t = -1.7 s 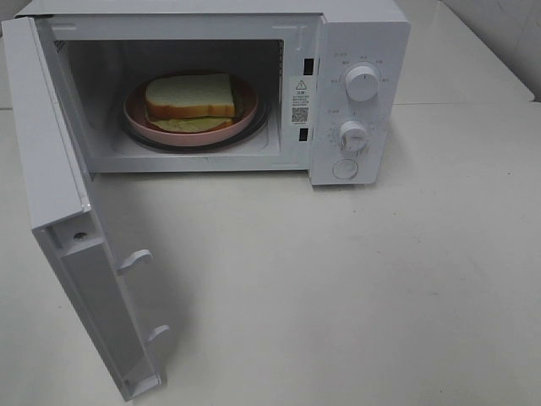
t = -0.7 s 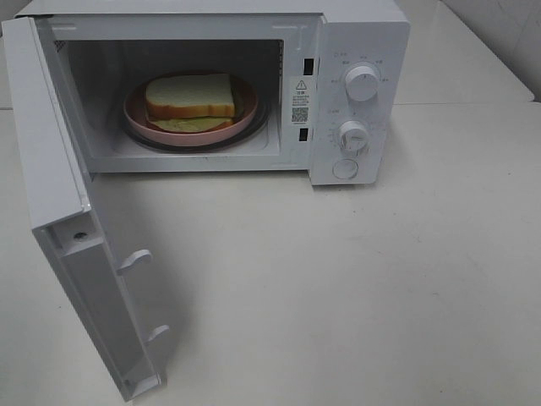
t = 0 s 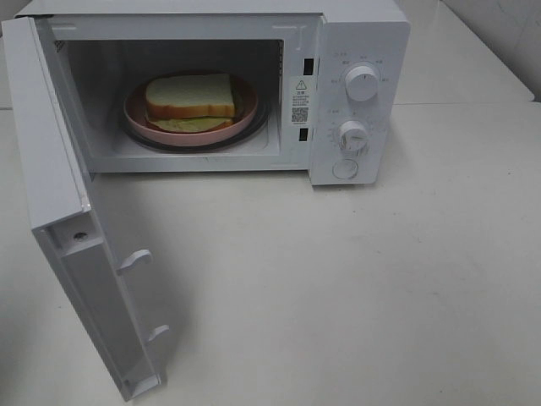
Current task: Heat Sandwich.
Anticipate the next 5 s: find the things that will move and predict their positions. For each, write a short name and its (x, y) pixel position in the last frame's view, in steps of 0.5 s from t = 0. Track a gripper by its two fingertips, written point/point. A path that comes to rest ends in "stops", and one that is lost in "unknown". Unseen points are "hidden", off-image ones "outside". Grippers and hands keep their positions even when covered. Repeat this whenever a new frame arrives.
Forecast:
white microwave door: (74, 195) (74, 195) (74, 195) (74, 195) (84, 191) (140, 164) (176, 122) (180, 110) (180, 107) stops
left gripper: outside outside outside outside (23, 127)/(26, 138) (78, 119)/(82, 130) (140, 95)/(145, 105) (196, 81)/(201, 90) (235, 74)/(241, 82) (265, 69)/(271, 77) (272, 68)/(278, 76)

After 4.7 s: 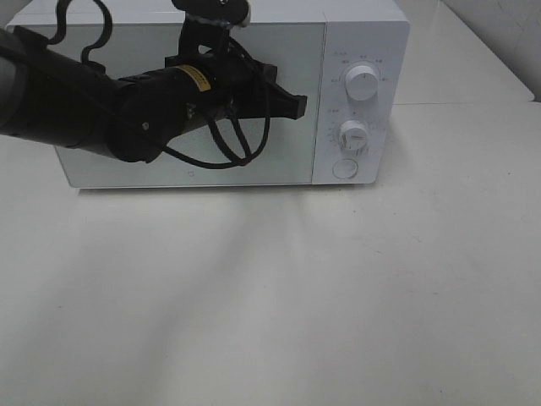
left gripper: (270, 67)/(276, 74) (273, 69)/(279, 76) (261, 73)/(267, 80) (237, 111)/(245, 118) (230, 181)/(243, 190) (173, 260)/(186, 268) (71, 288)/(84, 280) outside outside outside outside

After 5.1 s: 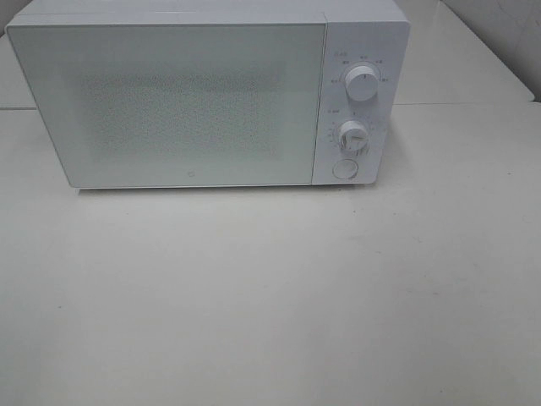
right gripper: outside outside outside outside outside outside outside outside outside (513, 71)/(539, 73) (500, 100)/(531, 103)

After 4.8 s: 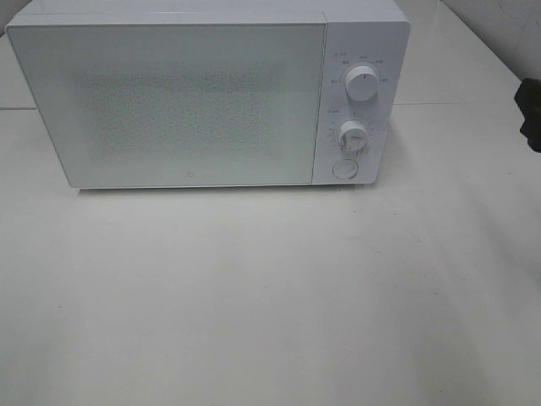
right gripper: (522, 82)/(539, 85) (465, 126)/(517, 131) (407, 162)/(484, 165) (370, 177)/(451, 175) (361, 177)/(441, 175) (338, 173)/(413, 169) (333, 141)/(395, 139) (322, 136)/(380, 134) (322, 134)/(379, 133) (338, 134)/(367, 134) (339, 133)/(367, 135)

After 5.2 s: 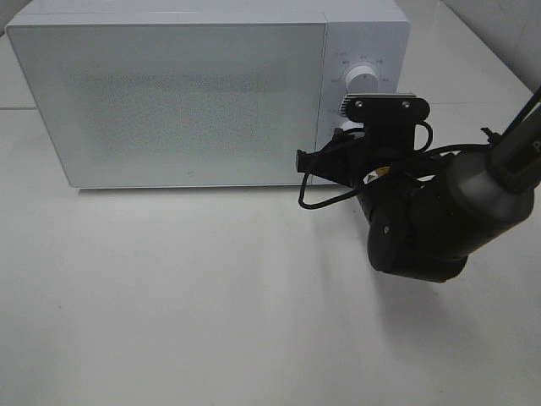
right gripper: (339, 133)/(367, 135) (342, 126)/(364, 143) (349, 123)/(358, 148) (353, 122)/(353, 148) (356, 122)/(350, 149) (356, 122)/(350, 149) (353, 110)/(346, 171) (353, 117)/(351, 179) (332, 144)/(349, 203) (309, 197)/(339, 179) (312, 271)/(334, 225)

